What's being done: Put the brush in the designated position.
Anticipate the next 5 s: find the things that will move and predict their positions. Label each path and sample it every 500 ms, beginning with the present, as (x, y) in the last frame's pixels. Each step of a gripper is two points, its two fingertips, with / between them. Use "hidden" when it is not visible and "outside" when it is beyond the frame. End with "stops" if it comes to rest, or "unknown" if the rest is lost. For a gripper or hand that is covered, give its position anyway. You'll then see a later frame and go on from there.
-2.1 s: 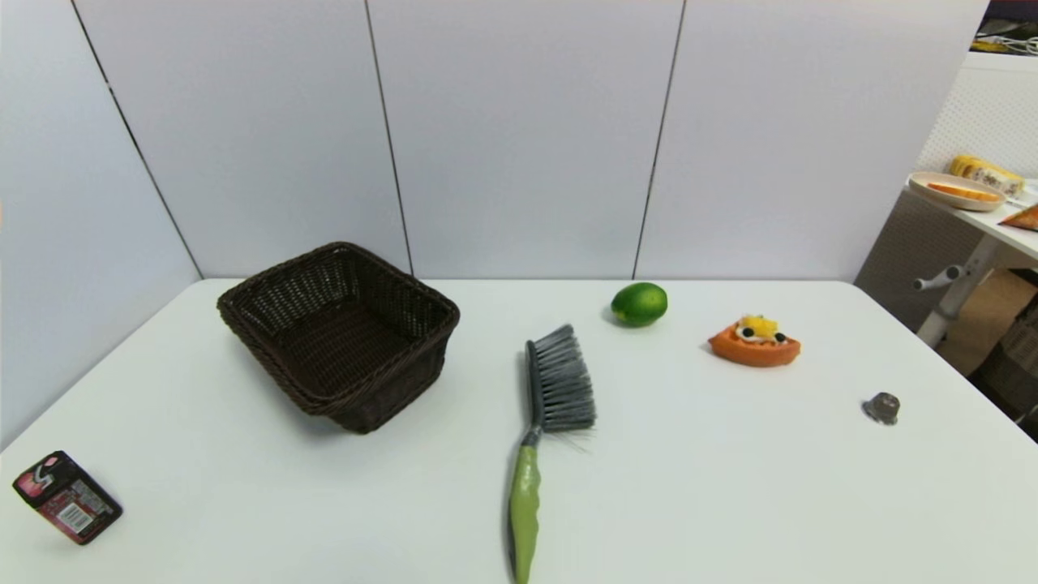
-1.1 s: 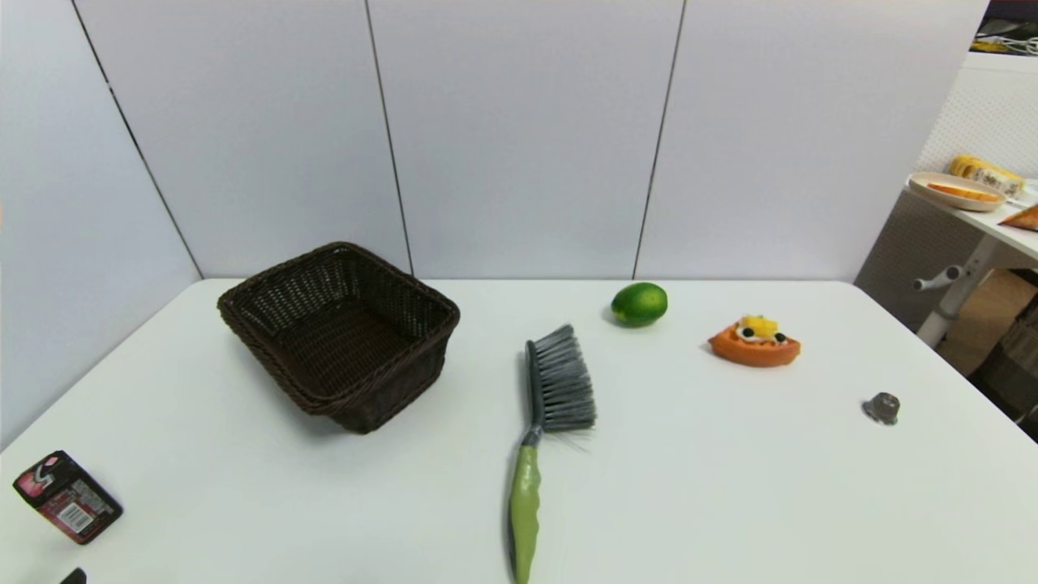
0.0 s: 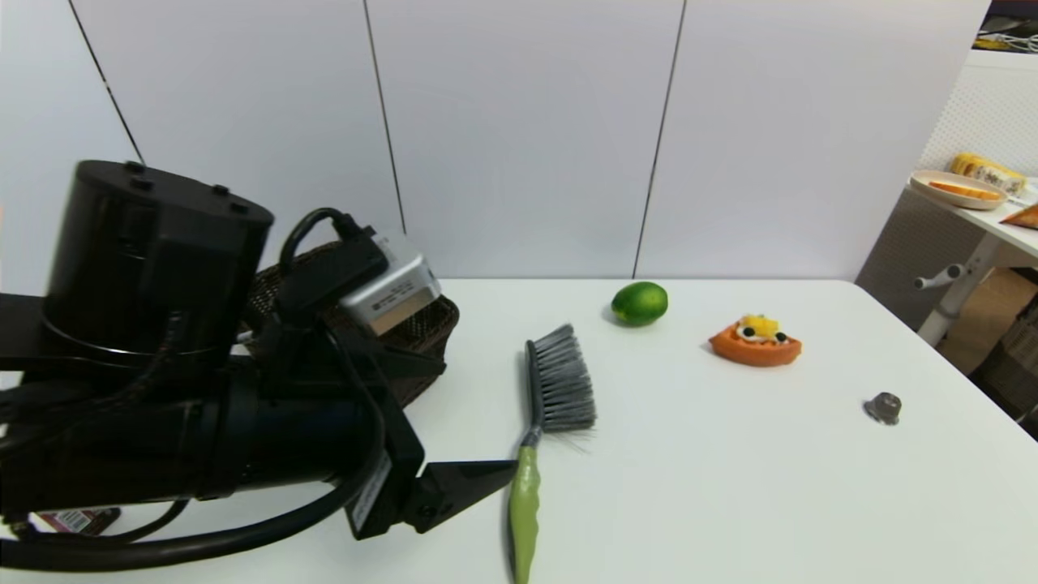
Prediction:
grey brush with green handle: (550, 432) (550, 432) (550, 432) (550, 432) (550, 432) (549, 432) (546, 426) (569, 397) (594, 172) (267, 23) (140, 114)
black robot gripper: (444, 367)/(517, 466) (477, 397)/(555, 471) (488, 409)/(563, 465) (495, 411)/(564, 457) (497, 413)/(558, 451) (513, 425)/(541, 441) (525, 420)/(541, 430) (546, 391)/(563, 401) (566, 172)/(586, 183) (253, 20)/(285, 36) (118, 117)/(158, 135)

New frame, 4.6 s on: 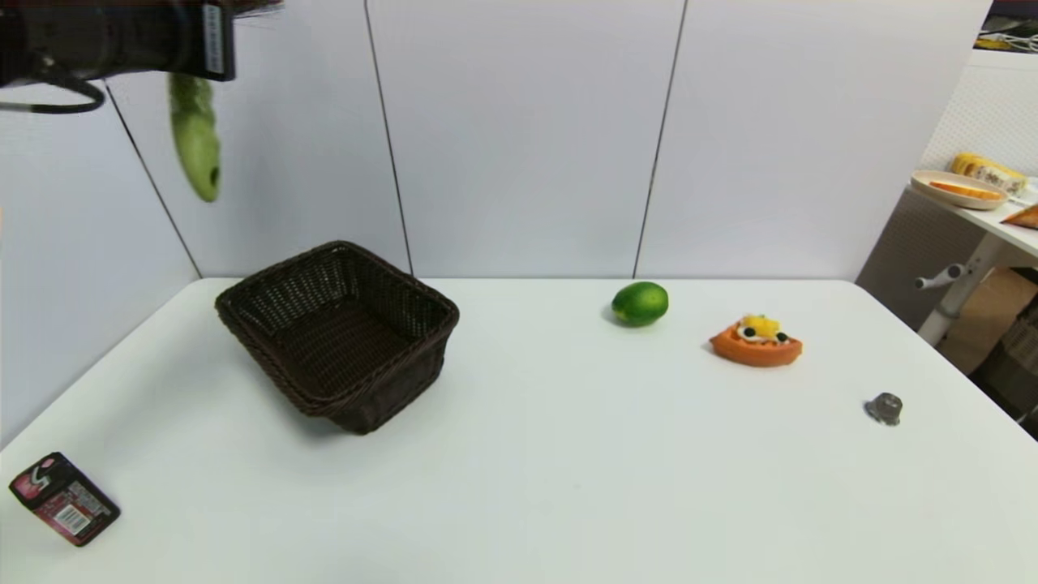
grey brush with green handle: (209, 18) (123, 138) (140, 190) (165, 237) (178, 267) (189, 295) (198, 317) (195, 311) (205, 320) (213, 325) (215, 329)
dark brown wicker basket: (341, 333) (341, 333) (341, 333) (341, 333) (341, 333) (341, 333) (341, 333) (354, 335) (367, 337) stops
black robot gripper: (195, 13)/(232, 29) (99, 144)/(139, 161) (121, 197)/(154, 212) (152, 245)/(177, 256) (169, 273)/(191, 283) (184, 300)/(204, 309) (195, 319)/(213, 328) (188, 311)/(209, 320) (201, 319)/(221, 328) (179, 315)/(212, 327) (114, 302)/(175, 321)

